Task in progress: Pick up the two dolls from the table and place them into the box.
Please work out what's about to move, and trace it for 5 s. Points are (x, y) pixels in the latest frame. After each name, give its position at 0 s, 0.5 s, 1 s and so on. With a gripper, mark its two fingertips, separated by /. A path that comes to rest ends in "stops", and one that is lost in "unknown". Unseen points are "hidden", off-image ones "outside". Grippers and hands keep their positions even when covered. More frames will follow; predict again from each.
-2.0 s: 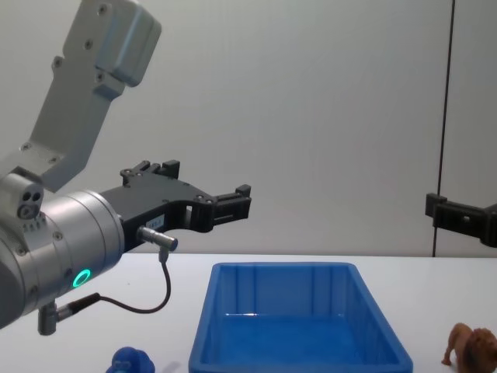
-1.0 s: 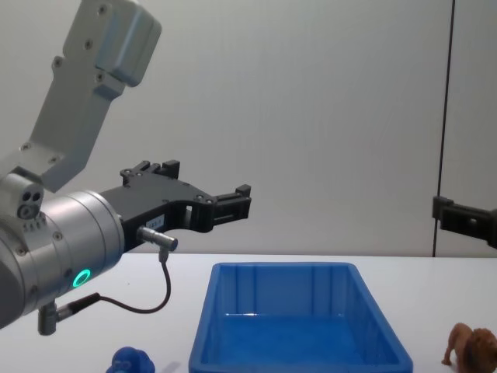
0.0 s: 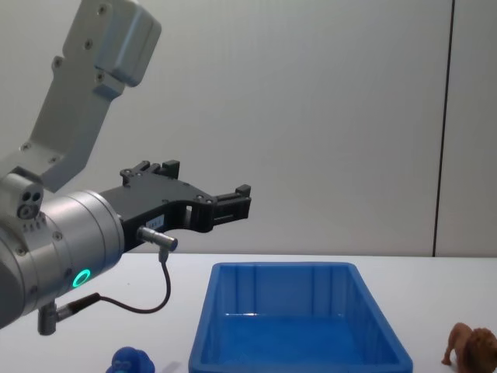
pink toy pig: hidden hidden hidden hidden hidden (494, 271) (463, 205) (380, 237) (318, 321) (277, 350) (277, 350)
robot's right gripper: outside outside outside outside outside outside (462, 222)/(483, 217) (367, 218)/(386, 211) (317, 251)/(354, 234) (335, 255)/(390, 231) (404, 284)/(459, 259)

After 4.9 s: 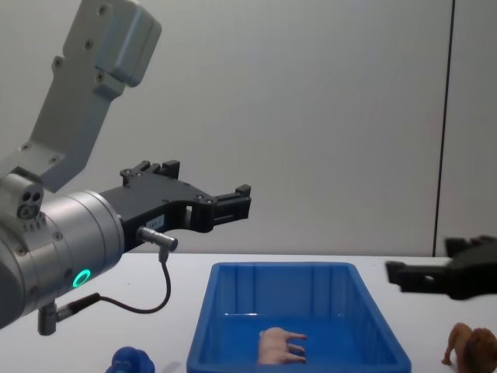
pink toy pig: (277, 350) (277, 350) (277, 350) (277, 350) (277, 350) (277, 350) (277, 350) (268, 347) (262, 345) (257, 343) (257, 343)
brown toy lion: (474, 351) (474, 351) (472, 348) (470, 345) (467, 341) (452, 274) (394, 217) (340, 330) (330, 348) (320, 365) (320, 365)
robot's right gripper: (390, 277)/(445, 252) (449, 314)/outside (456, 357)/outside outside (461, 366)/(485, 354) (440, 293)/(464, 282) (380, 236)/(404, 227) (321, 254)/(357, 242) (323, 244)/(379, 224) (381, 241)/(434, 220) (409, 250)/(461, 227)

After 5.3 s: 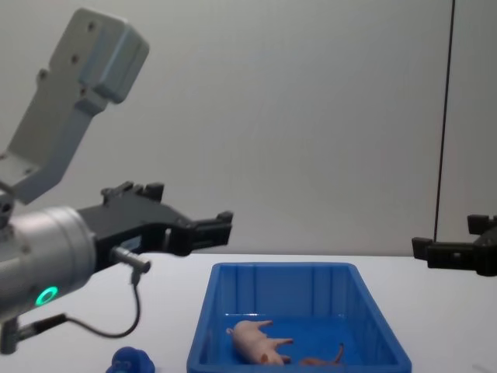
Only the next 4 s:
blue toy gorilla: (130, 367) (130, 367) (130, 367) (130, 367) (130, 367) (130, 367) (135, 319) (140, 257) (200, 199)
robot's left gripper: (157, 190)/(221, 217) (120, 238)/(183, 266) (100, 288)/(160, 317) (100, 321)/(156, 351) (112, 338)/(163, 366) (131, 353)/(159, 369) (131, 331)/(152, 344) (145, 244)/(160, 255) (207, 185)/(217, 193)

